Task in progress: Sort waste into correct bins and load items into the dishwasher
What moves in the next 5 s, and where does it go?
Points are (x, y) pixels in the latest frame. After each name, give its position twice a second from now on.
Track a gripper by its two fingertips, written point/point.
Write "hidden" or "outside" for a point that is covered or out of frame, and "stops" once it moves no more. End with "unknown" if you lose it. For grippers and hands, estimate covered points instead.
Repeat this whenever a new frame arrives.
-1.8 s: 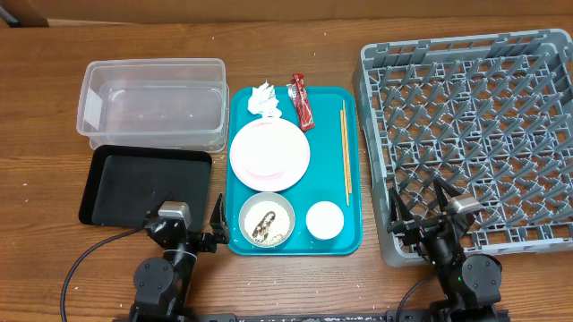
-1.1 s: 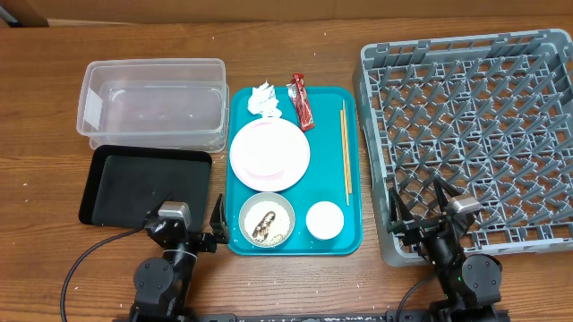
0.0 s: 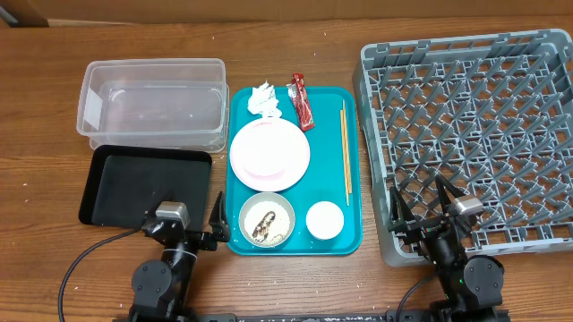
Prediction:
white cup: (324, 220) (324, 220) (324, 220) (321, 216) (315, 210) (309, 200) (315, 169) (319, 167) (317, 170) (398, 173) (417, 192)
robot's left gripper: (176, 191)/(222, 194) (204, 192)/(241, 202) (192, 174)/(238, 170) (265, 197)/(300, 199) (306, 210)/(318, 212) (288, 199)/(289, 199) (300, 168)/(300, 168) (302, 164)/(302, 164) (308, 170)/(308, 169) (290, 187)/(299, 184) (221, 181)/(246, 185)
robot's right gripper: (393, 187)/(436, 176) (380, 198)/(417, 181) (387, 179)/(430, 174) (399, 161)/(442, 175) (408, 166)/(450, 187) (403, 168)/(445, 186) (344, 194)/(364, 178) (314, 197)/(331, 173) (313, 187)/(326, 167) (396, 180)/(424, 181) (412, 188)/(444, 200)

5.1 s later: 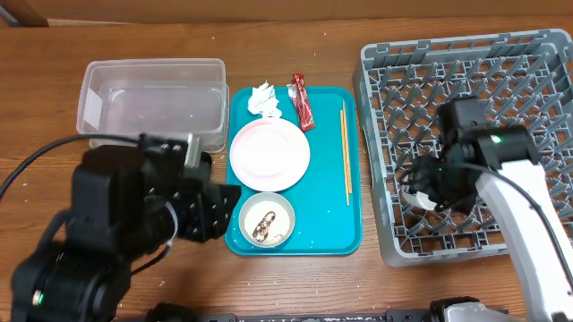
white cup: (417, 197) (411, 201) (406, 204) stops
grey bowl: (267, 219) (267, 219) (267, 219) (267, 213) (238, 203) (200, 193) (179, 181) (168, 173) (173, 169) (201, 168) (230, 167)
pale pink plate: (269, 154) (269, 154) (269, 154) (271, 145) (272, 140) stops
brown food scrap: (264, 224) (264, 224) (264, 224) hidden hidden hidden (172, 198) (162, 197) (156, 196) stops
white rice: (267, 223) (267, 223) (267, 223) (267, 216) (238, 207) (197, 200) (179, 195) (176, 196) stops
robot's left gripper: (203, 187)/(238, 192) (191, 200)/(226, 201) (252, 200)/(274, 204) (288, 218)/(297, 221) (285, 220)/(285, 220) (216, 181)/(216, 181) (188, 169)/(188, 169) (157, 161)/(157, 161) (160, 163)/(160, 163) (189, 169)/(189, 169) (239, 172)/(239, 172)
robot's right gripper: (411, 190)/(442, 201) (396, 180)/(438, 195) (381, 161)/(419, 168) (376, 167)/(413, 176) stops

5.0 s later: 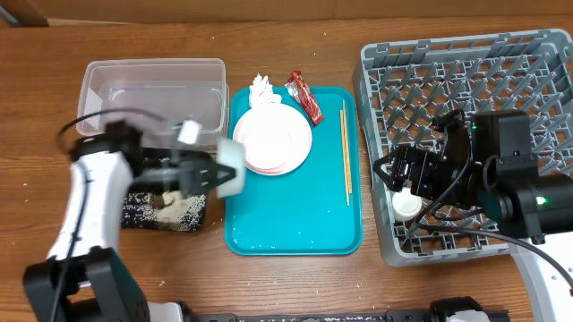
grey bowl: (230, 167) (248, 194) (258, 209) stops
red wrapper: (304, 98) (304, 98) (304, 98) (304, 98) (304, 98) (247, 85) (191, 110) (180, 116) stops
robot's left gripper: (239, 172)/(239, 172) (277, 207)/(279, 207) (265, 174)/(296, 176) (288, 62)/(322, 65) (304, 103)/(317, 101) (270, 84)/(270, 84) (183, 81)/(220, 65) (249, 77)/(285, 85) (259, 93)/(266, 95) (251, 92)/(274, 96) (260, 97)/(260, 97)

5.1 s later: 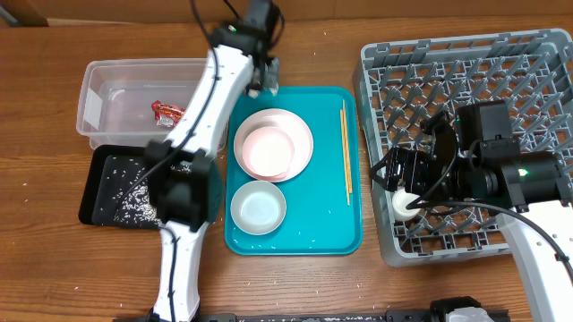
crumpled white napkin: (261, 87) (181, 95) (189, 106) (191, 104) (192, 102) stops
robot's left gripper: (254, 82)/(254, 82) (167, 88)/(182, 84) (138, 93)/(191, 80) (119, 146)/(189, 143) (104, 199)/(175, 199) (80, 192)/(155, 188) (123, 171)/(184, 172) (160, 190)/(208, 192) (173, 191)/(216, 191) stops
robot's right gripper: (371, 174)/(411, 185) (374, 178)/(413, 188) (389, 195)/(430, 195) (389, 196)/(430, 196) (389, 196)/(430, 196) (389, 196)/(430, 196) (389, 196)/(430, 196) (389, 196)/(430, 196) (389, 196)/(430, 196) (389, 193)/(431, 192) (359, 183)/(391, 176)

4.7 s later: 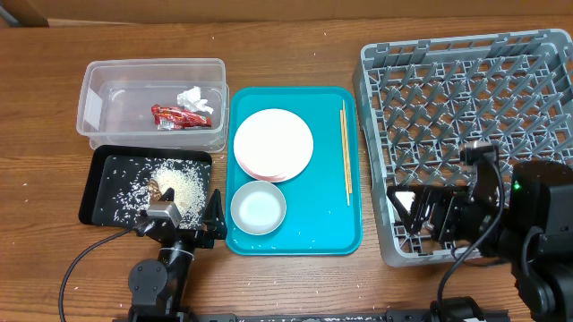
grey bowl: (258, 207) (258, 207) (258, 207) (260, 210) (301, 174) (407, 113) (471, 106) (446, 121) hidden hidden (413, 144)
robot's right gripper: (388, 190)/(428, 188) (312, 200)/(349, 193) (273, 204)/(296, 201) (277, 202)/(291, 201) (314, 193)/(314, 193) (472, 115)/(472, 115) (485, 127)/(486, 127) (456, 134)/(458, 134) (396, 128)/(423, 133) (297, 137)/(323, 137) (289, 163)/(292, 163)

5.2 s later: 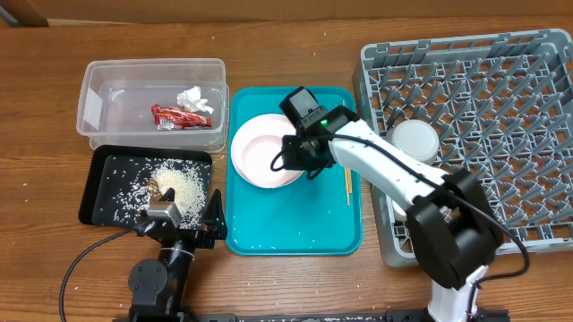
pink bowl: (268, 160) (377, 89) (488, 104) (509, 115) (484, 128) (466, 139) stops
pale pink plate: (270, 150) (270, 150) (270, 150) (270, 150) (270, 150) (270, 150) (270, 150) (270, 150) (287, 139) (389, 106) (551, 83)
robot's right gripper: (299, 160)/(299, 160) (419, 111)/(420, 111) (528, 136)/(528, 136) (521, 141)/(521, 141) (481, 143)/(498, 150) (396, 131)/(426, 141) (310, 135)/(332, 138) (306, 160)/(316, 161) (312, 162)/(312, 162) (433, 105)/(433, 105) outside

